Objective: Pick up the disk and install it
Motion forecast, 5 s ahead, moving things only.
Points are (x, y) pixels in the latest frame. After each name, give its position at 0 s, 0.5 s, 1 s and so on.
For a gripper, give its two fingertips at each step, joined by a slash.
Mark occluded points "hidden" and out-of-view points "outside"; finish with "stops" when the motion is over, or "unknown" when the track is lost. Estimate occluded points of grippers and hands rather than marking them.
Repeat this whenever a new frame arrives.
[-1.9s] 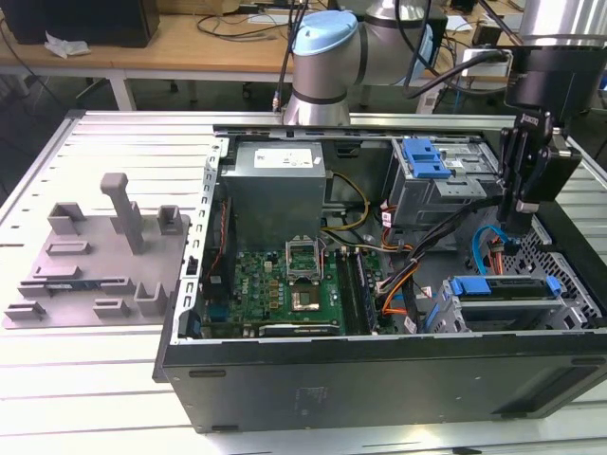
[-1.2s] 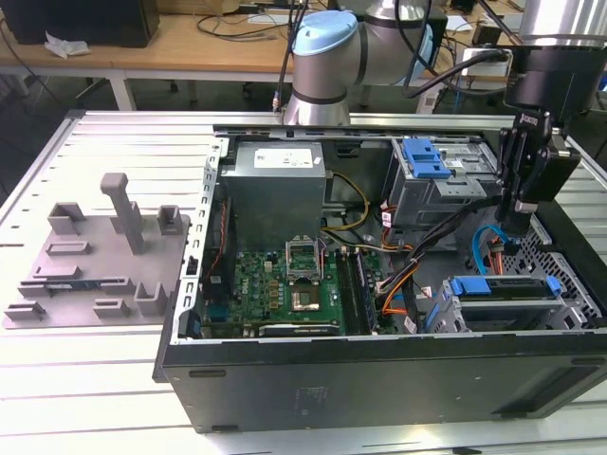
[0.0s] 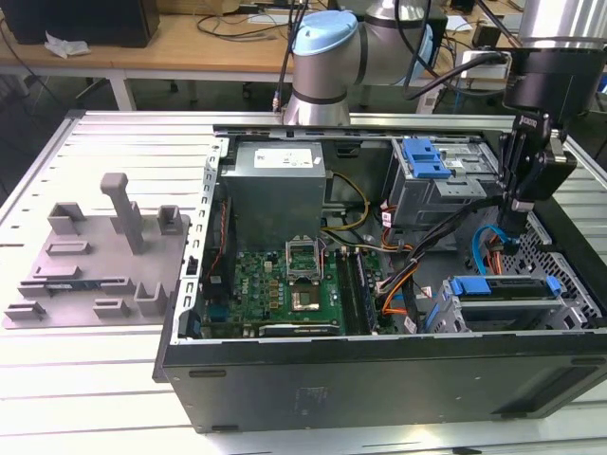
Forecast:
multicolored SATA power cable: (498, 249) (498, 249) (498, 249) (499, 248) (501, 252) (503, 255) (505, 257) stops
gripper: (516, 221)/(518, 223) (516, 221)/(518, 224) (516, 221)/(518, 223) (518, 218)/(520, 221) (524, 228)/(526, 230) (528, 235)/(531, 238) (532, 238)/(534, 241) (534, 241)/(537, 245) (538, 247)/(540, 251) stops

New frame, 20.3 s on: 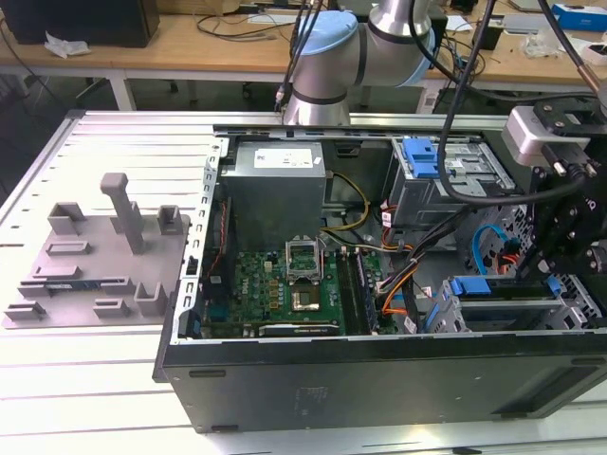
gripper: (538, 263)/(541, 268) (538, 264)/(540, 269) (537, 264)/(540, 269) (537, 265)/(540, 270) (537, 265)/(539, 270) (537, 265)/(539, 271) (536, 266)/(539, 272) (536, 267)/(538, 273) (534, 269)/(537, 274) (534, 262)/(541, 275) (547, 231)/(562, 257)

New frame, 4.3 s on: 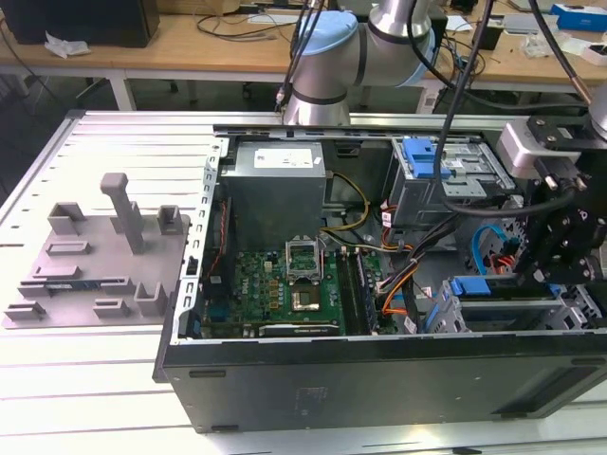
gripper: (534, 268)/(537, 275) (542, 239)/(556, 265) (547, 231)/(561, 256) (547, 230)/(561, 256) (546, 230)/(561, 256) (545, 227)/(559, 252) (539, 222)/(553, 245) (527, 220)/(540, 244) (520, 222)/(533, 245) (521, 227)/(535, 249) (519, 228)/(533, 251)

